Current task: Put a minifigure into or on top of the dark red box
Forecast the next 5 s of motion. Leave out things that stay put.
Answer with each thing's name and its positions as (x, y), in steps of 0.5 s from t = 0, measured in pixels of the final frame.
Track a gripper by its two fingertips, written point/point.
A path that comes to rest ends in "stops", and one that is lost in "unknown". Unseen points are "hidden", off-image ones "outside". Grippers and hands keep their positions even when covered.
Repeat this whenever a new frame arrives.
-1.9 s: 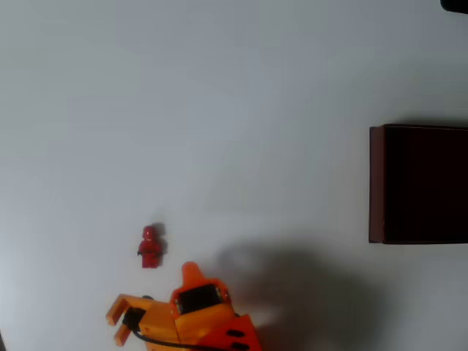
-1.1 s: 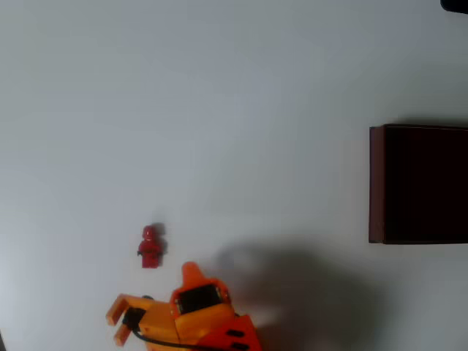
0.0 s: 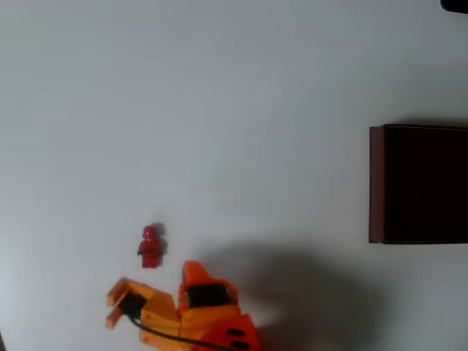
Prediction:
gripper: (190, 270)/(190, 270) (197, 284)/(211, 276) (185, 303)/(206, 300) (160, 300)/(183, 302) (151, 282)/(175, 284) (141, 272)/(166, 273) (143, 270)/(168, 274) (137, 266)/(160, 268) (138, 260)/(161, 261) (137, 259)/(157, 261) (135, 256)/(146, 256)

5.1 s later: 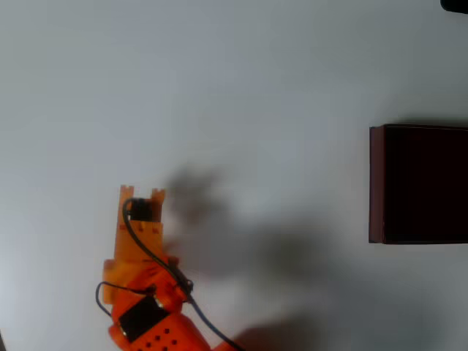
gripper: (134, 255)/(145, 256) (145, 258)/(154, 258) (212, 259)/(221, 258) (289, 240)/(298, 236) (379, 209)/(387, 205) (432, 200)/(440, 196) (420, 204)/(439, 193) (285, 227)/(296, 215) (206, 253)/(206, 253) (181, 260)/(181, 260) (183, 273)/(183, 273)

